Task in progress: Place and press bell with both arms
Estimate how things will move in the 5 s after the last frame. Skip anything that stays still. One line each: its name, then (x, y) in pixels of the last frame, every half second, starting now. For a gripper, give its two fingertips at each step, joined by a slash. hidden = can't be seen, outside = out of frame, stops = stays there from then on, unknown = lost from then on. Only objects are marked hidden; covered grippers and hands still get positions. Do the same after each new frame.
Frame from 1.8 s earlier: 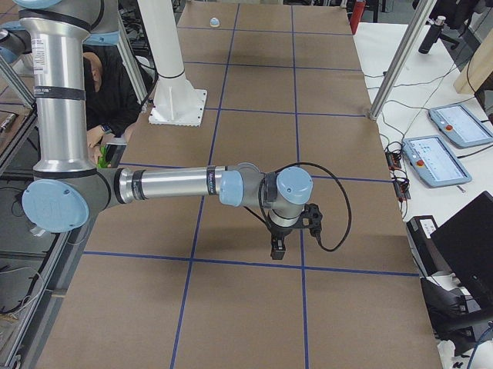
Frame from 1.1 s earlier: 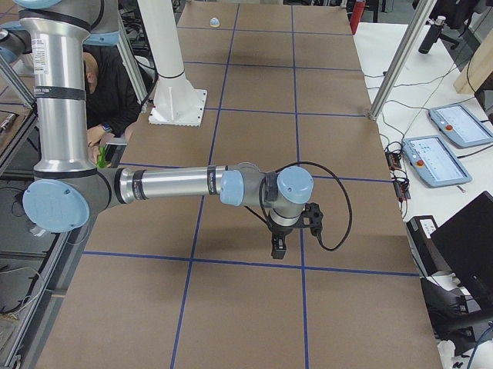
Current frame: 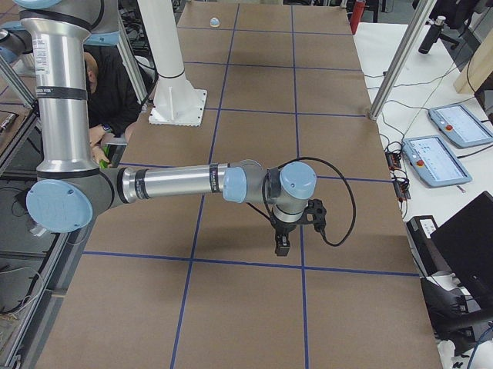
robot's left gripper: outside outside/(265, 2) (246, 8)/(253, 21) (226, 14)/(235, 26) (214, 17)/(226, 25) (211, 14)/(223, 19) (209, 17)/(221, 20) stops
robot's right gripper: (276, 225)/(279, 251) (276, 224)/(279, 251) (276, 224)/(279, 250) (276, 224)/(279, 250) (277, 224)/(279, 250) (281, 218)/(284, 244) (285, 211)/(290, 236) stops

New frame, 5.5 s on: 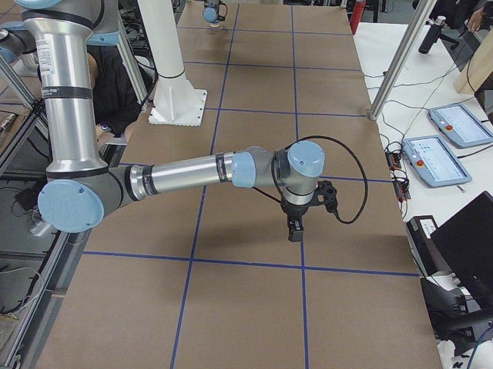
small blue and white bell: (215, 22) (215, 22) hidden hidden hidden hidden hidden hidden hidden (301, 51) (302, 66)
robot's left gripper: (208, 17)/(220, 20) (208, 20)/(220, 23) (208, 21)/(220, 24) (210, 21)/(219, 23) (211, 19)/(219, 21) (214, 14)/(222, 16) (226, 15)/(234, 18) (257, 19)/(264, 24) (282, 27)/(288, 33) (298, 42)/(301, 48) (306, 64)/(306, 70)
robot's right gripper: (287, 212)/(292, 238) (287, 213)/(292, 238) (287, 213)/(292, 238) (288, 213)/(292, 238) (288, 212)/(293, 238) (288, 211)/(293, 237) (288, 211)/(293, 236) (286, 212)/(291, 237) (287, 210)/(292, 236) (291, 203)/(297, 228) (292, 200)/(298, 225)

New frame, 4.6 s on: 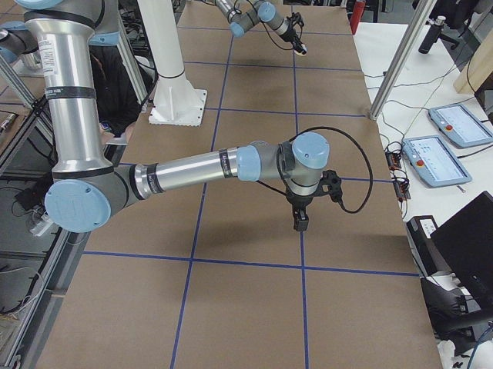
small blue and white bell: (301, 51) (302, 70) (302, 89) (301, 105) (297, 109) (296, 110) stops
robot's left gripper: (300, 45)/(303, 52) (306, 68)/(306, 74) (306, 89)/(304, 96) (305, 103)/(303, 109) (301, 107)/(298, 114) (299, 109)/(297, 115) (298, 106)/(295, 116) (304, 100)/(300, 109) (317, 83)/(314, 92) (319, 58)/(316, 67) (314, 38)/(310, 45)
robot's right gripper: (291, 202)/(297, 227) (292, 200)/(298, 225) (292, 197)/(298, 221) (292, 196)/(298, 221) (292, 196)/(297, 220) (291, 196)/(297, 221) (291, 196)/(297, 221) (295, 192)/(301, 217) (308, 161)/(313, 182) (307, 123)/(308, 139) (299, 106)/(299, 111)

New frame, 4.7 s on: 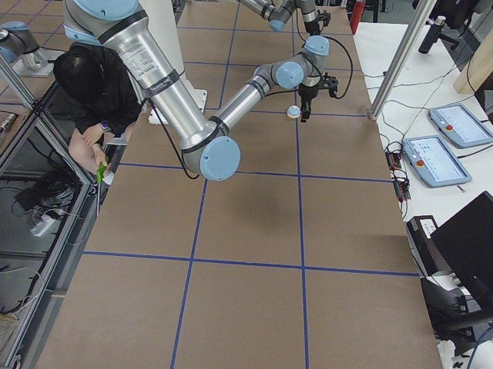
robot's left gripper: (318, 47)/(314, 55) (310, 30)/(307, 37) (301, 7)/(295, 15) outside/(283, 7) outside/(279, 7) outside/(279, 6) outside/(280, 6) outside/(280, 5) outside/(280, 5) outside/(281, 2) outside
robot's right gripper: (302, 111)/(303, 123) (298, 104)/(299, 105) (300, 102)/(300, 102) (300, 99)/(300, 99) (298, 102)/(298, 102) (296, 105)/(296, 105) (296, 107)/(296, 107) (295, 109)/(295, 109) (296, 106)/(296, 106) (300, 93)/(300, 93) (303, 104)/(306, 117)

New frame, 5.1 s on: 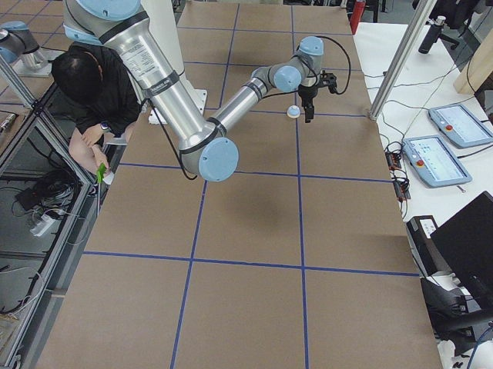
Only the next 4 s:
robot's right gripper: (304, 111)/(308, 126) (302, 149)/(309, 167) (285, 189)/(292, 212) (278, 215)/(281, 241) (275, 223)/(277, 249) stops

